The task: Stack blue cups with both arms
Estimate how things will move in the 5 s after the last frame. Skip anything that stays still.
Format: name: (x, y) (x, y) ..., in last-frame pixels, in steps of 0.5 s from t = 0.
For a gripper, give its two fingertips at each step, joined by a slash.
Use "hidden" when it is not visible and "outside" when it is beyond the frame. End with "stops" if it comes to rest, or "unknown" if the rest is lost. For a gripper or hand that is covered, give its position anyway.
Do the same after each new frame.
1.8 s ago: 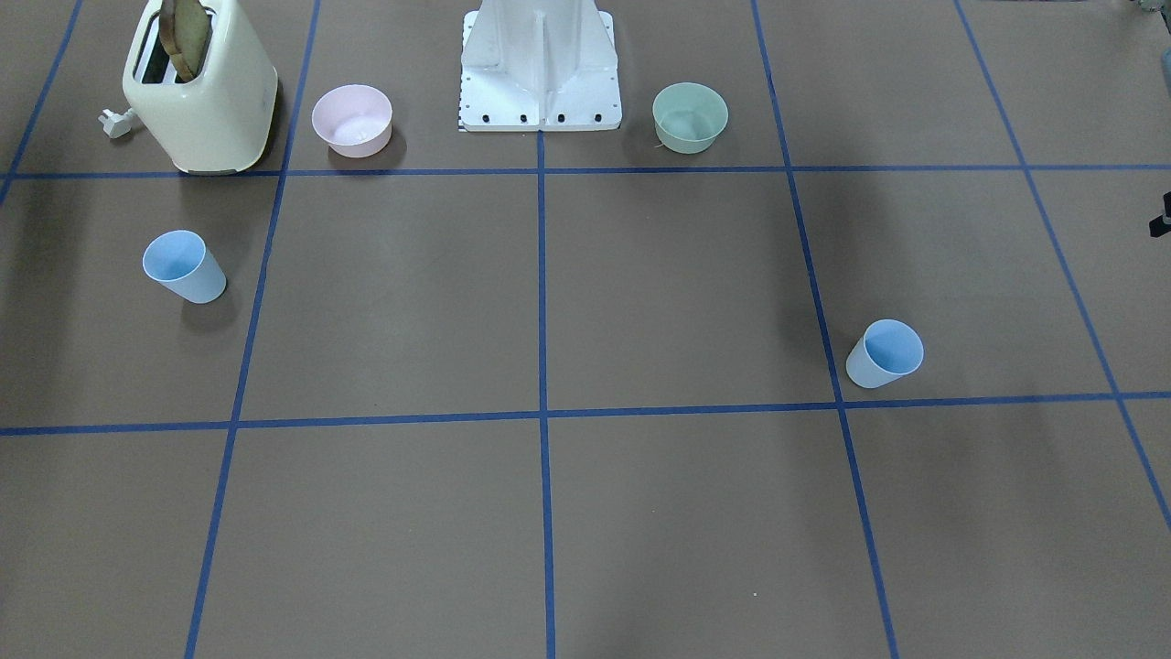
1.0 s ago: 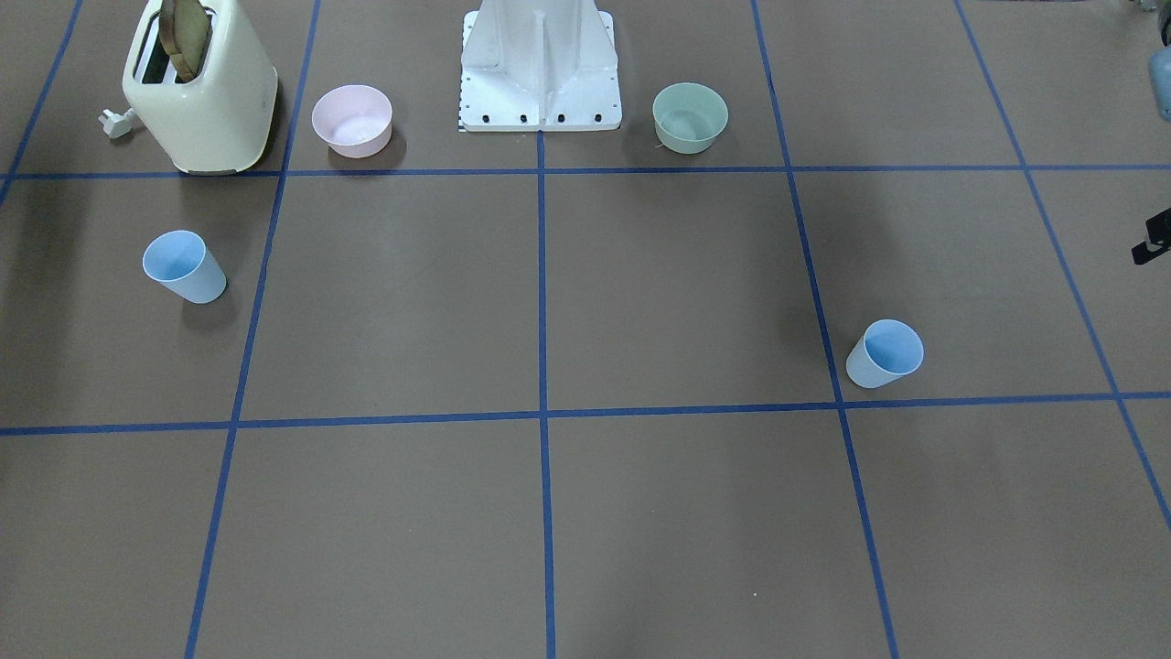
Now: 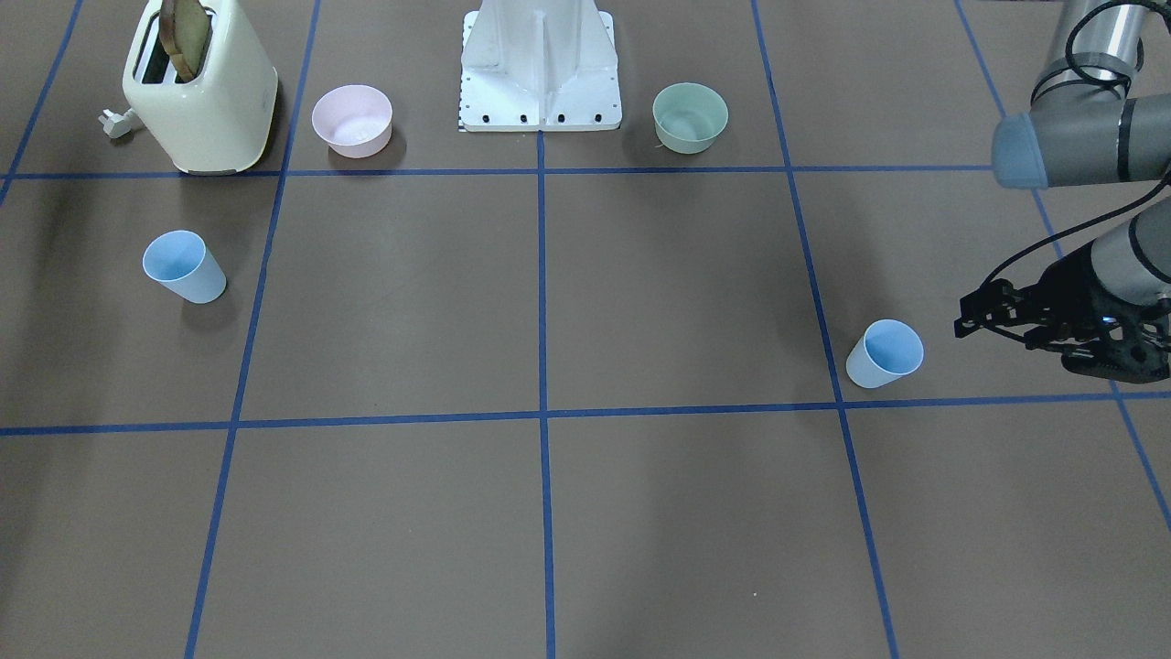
light blue cup: (886, 353) (881, 351) (877, 349) (847, 343) (785, 333) (720, 319) (644, 294) (615, 286) (585, 278) (556, 270) (549, 277)
robot's left gripper: (1024, 342)/(959, 330) (969, 357)/(911, 346) (923, 355)/(891, 348) (896, 347)/(894, 346) (857, 346)/(855, 345) (738, 314)/(736, 313) (668, 289)/(666, 289) (614, 271)/(612, 271) (595, 265)/(593, 265) (582, 265)/(580, 264) (575, 268)/(573, 268)
robot's right gripper: outside (41, 230)/outside (69, 224)/outside (89, 221)/(20, 246) (110, 220)/(42, 246) (129, 238)/(61, 262) (147, 261)/(79, 284) (167, 267)/(103, 287) (174, 263)/(115, 283) (174, 266)/(136, 279) (166, 272)/(159, 275)

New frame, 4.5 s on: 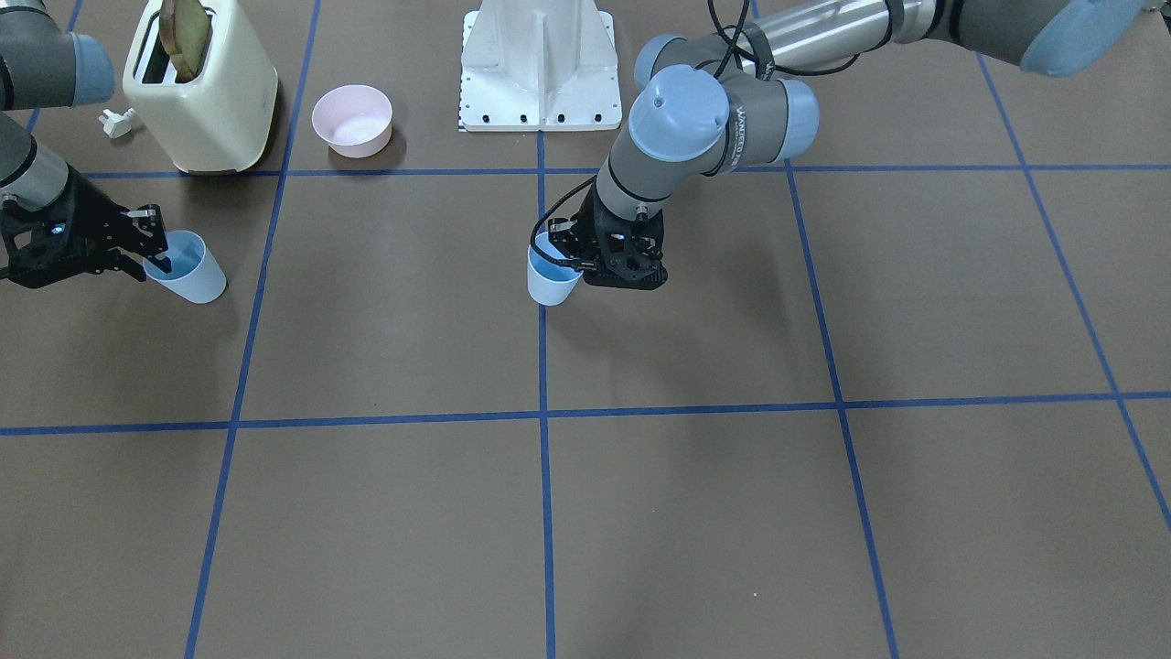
light blue cup: (554, 269) (549, 277) (544, 286) (540, 293) stops
light blue cup: (183, 265) (191, 265) (200, 264) (213, 263) (249, 260) (286, 257) (387, 247) (442, 249) (482, 253) (521, 258) (529, 265)
robot's left gripper: (581, 265)/(579, 265) (574, 268)/(572, 268) (573, 276)/(571, 276) (568, 288)/(566, 288) (579, 290)/(557, 288) (622, 295)/(565, 291) (731, 316)/(666, 305) (819, 338)/(754, 322) (865, 351)/(799, 333) stops
robot's right gripper: (173, 266)/(138, 278) (165, 272)/(160, 274) (166, 271)/(165, 271) (180, 273)/(178, 274) (195, 274)/(193, 274) (245, 267)/(243, 268) (358, 254)/(355, 254) (452, 258)/(450, 259) (483, 257)/(481, 258) (494, 265)/(492, 266) (499, 272)/(497, 272)

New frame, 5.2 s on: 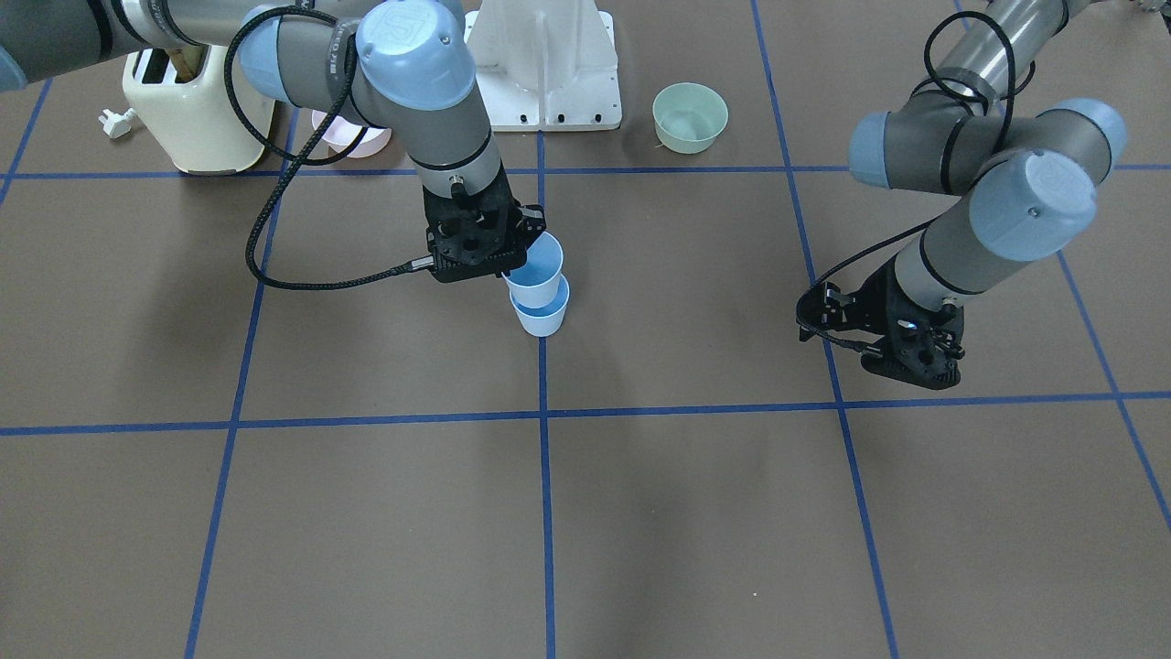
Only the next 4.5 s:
light blue cup: (532, 269) (534, 280) (536, 292) stops
robot's left gripper: (869, 353)/(804, 334) (869, 353)/(804, 334) (869, 353)/(804, 334) (878, 356)/(812, 337) (941, 363)/(871, 342) (1079, 367)/(1000, 341) outside/(1157, 329) outside outside outside
robot's right gripper: (503, 275)/(501, 275) (508, 272)/(507, 273) (512, 271)/(504, 272) (535, 262)/(468, 275) (458, 309)/(378, 321) (286, 372)/(195, 372) (29, 393)/outside outside outside outside

